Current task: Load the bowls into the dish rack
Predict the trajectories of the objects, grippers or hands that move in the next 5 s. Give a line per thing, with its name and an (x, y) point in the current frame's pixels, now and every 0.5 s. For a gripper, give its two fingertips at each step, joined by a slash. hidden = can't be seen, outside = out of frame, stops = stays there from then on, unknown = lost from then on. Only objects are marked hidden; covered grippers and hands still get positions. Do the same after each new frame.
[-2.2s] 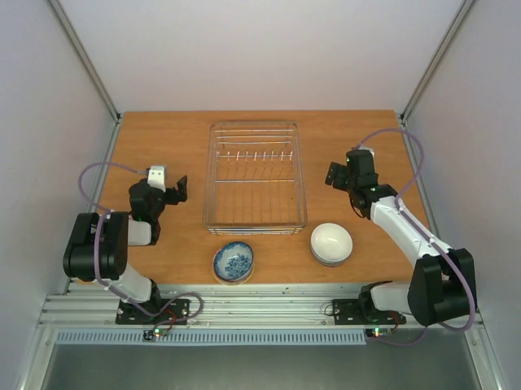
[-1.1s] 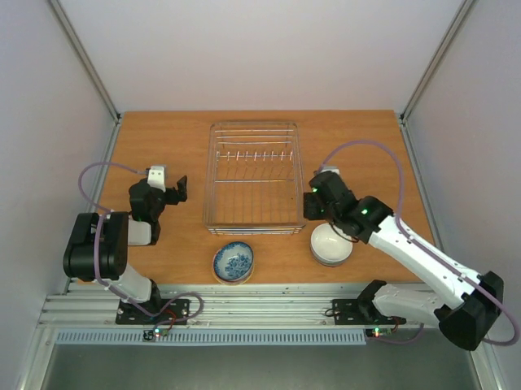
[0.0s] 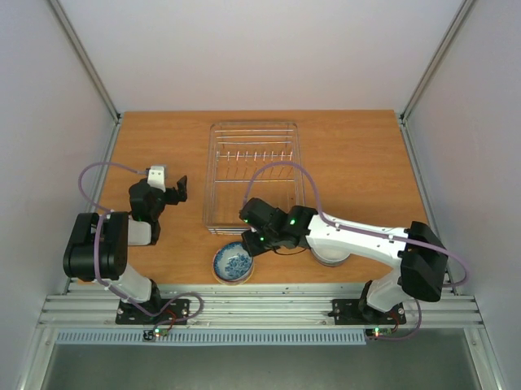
blue floral bowl: (234, 261) (234, 261) (235, 264) (238, 248) (239, 212) (243, 193) (238, 187) (233, 186) (231, 189) (231, 195) (228, 193)
robot's left gripper: (160, 174)/(187, 177) (160, 174)/(187, 177) (160, 174)/(187, 177) (160, 174)/(187, 177) (166, 150)/(186, 157) (198, 141)/(205, 146) (223, 181)/(228, 185) (226, 185)/(232, 189) (228, 188)/(229, 188) (233, 195)/(234, 195) (231, 192)/(231, 192)
robot's right gripper: (235, 245)/(241, 239) (239, 249)/(242, 246) (242, 250)/(243, 250) (246, 232)/(246, 232) (249, 195)/(249, 194) (254, 176)/(254, 176) (246, 169)/(247, 169) (244, 170)/(244, 169) (237, 174)/(247, 165) (241, 184)/(261, 168) (232, 184)/(245, 171)

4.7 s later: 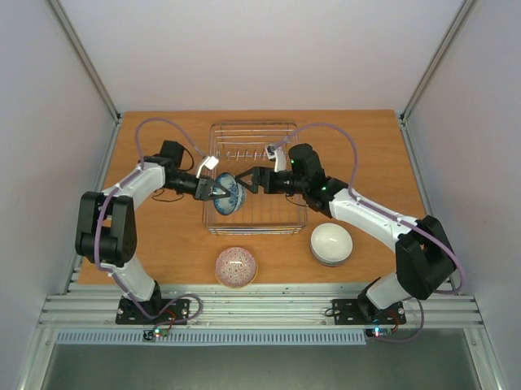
blue floral bowl: (229, 193) (228, 193) (229, 193) (238, 188) (266, 155) (272, 157) (275, 158) (277, 157) (281, 154) (280, 152) (278, 148)
wire dish rack: (255, 177) (255, 177) (255, 177) (255, 177) (255, 177) (257, 177) (258, 176) (261, 174) (265, 171) stops
robot's left gripper: (231, 192)/(231, 193) (231, 191)/(231, 192) (230, 193)/(231, 193) (229, 185)/(232, 191) (208, 170)/(221, 179) (209, 174)/(222, 180) (209, 175)/(222, 181) stops
robot's right gripper: (234, 182)/(249, 168) (229, 192)/(240, 179) (228, 199)/(236, 189) (231, 193)/(244, 182) (257, 165)/(275, 152) (267, 163)/(284, 150) (276, 157)/(292, 144) (278, 159)/(294, 146) (277, 160)/(293, 147) (280, 144)/(298, 132) (271, 147)/(286, 133)

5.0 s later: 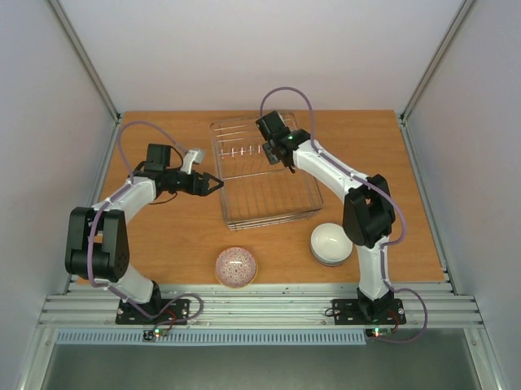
robot's left gripper: (210, 178)/(223, 183) (211, 179)/(223, 184) (210, 179)/(223, 184) (210, 179)/(223, 185) (225, 196)/(232, 217) (222, 226)/(225, 243) (225, 240)/(226, 253) (228, 246)/(228, 255) (229, 251)/(229, 254) (230, 251)/(230, 251) (226, 239)/(226, 239)
robot's right gripper: (271, 146)/(286, 132) (268, 150)/(282, 136) (269, 149)/(282, 135) (267, 152)/(288, 133) (279, 154)/(307, 139) (294, 173)/(324, 162) (292, 177)/(322, 167) (291, 181)/(320, 170) (290, 181)/(319, 170) (289, 181)/(319, 170) (281, 187)/(310, 173)

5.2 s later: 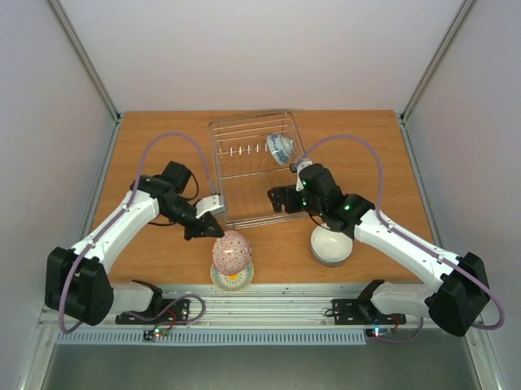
red patterned bowl with dotted exterior: (231, 253) (232, 232) (231, 230) (229, 228) (229, 228) (236, 212) (246, 174) (251, 156) (252, 150) stops
robot's left gripper: (225, 233)/(225, 233) (221, 215)/(221, 215) (217, 209)/(217, 209) (217, 211)/(217, 211) (217, 211)/(217, 211) (213, 197)/(219, 215) (210, 190)/(219, 208) stops
robot's right gripper: (265, 192)/(291, 176) (243, 212)/(255, 194) (232, 227)/(243, 209) (230, 228)/(240, 212) (231, 226)/(238, 214) (234, 218)/(246, 205) (238, 170)/(254, 156) (244, 154)/(257, 139) (240, 152)/(249, 137) (241, 144)/(248, 129) (242, 149)/(251, 134)

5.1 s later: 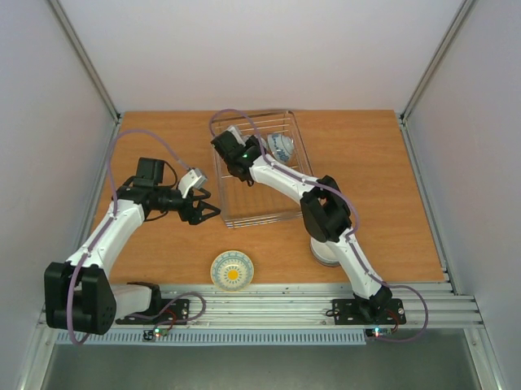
yellow and teal bowl: (232, 271) (232, 271) (232, 271) (232, 271) (232, 271) (231, 271) (227, 273) (222, 240) (214, 216) (212, 212) (212, 210)
robot's left gripper: (212, 194)/(220, 211) (212, 194)/(220, 212) (221, 211)/(228, 229) (223, 230)/(226, 247) (223, 244)/(225, 260) (225, 255)/(225, 257) (226, 257)/(226, 257) (217, 225)/(217, 225) (202, 198)/(202, 198) stops
robot's right gripper: (242, 149)/(252, 134) (246, 154)/(262, 133) (245, 153)/(269, 132) (258, 166)/(286, 148) (260, 171)/(287, 153) (261, 172)/(288, 155) (266, 175)/(294, 158) (255, 194)/(280, 177) (240, 208)/(257, 191) (230, 216)/(239, 196) (226, 221)/(235, 198)

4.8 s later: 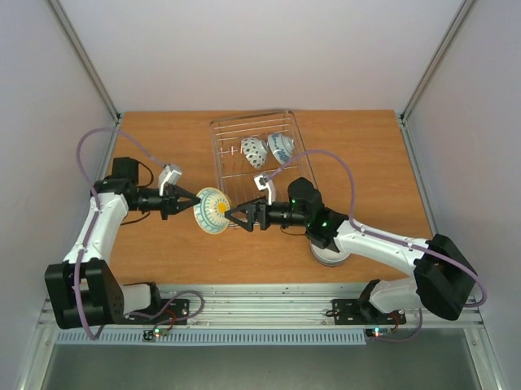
yellow and teal bowl: (212, 210) (212, 209) (211, 212) (210, 211) (218, 195) (233, 153) (228, 154) (226, 147) stops
robot's left gripper: (200, 197)/(200, 198) (200, 195)/(201, 195) (201, 198)/(201, 198) (200, 197)/(200, 197) (196, 190)/(204, 208) (191, 181)/(203, 196) (191, 183)/(203, 197) stops
robot's right gripper: (226, 220)/(235, 198) (225, 221)/(233, 198) (220, 221)/(227, 199) (218, 219)/(222, 203) (215, 202)/(225, 185) (220, 165)/(235, 149) (220, 165)/(233, 148) (215, 154)/(225, 137) (217, 158)/(225, 141) (218, 154)/(226, 138) (218, 155)/(231, 132)

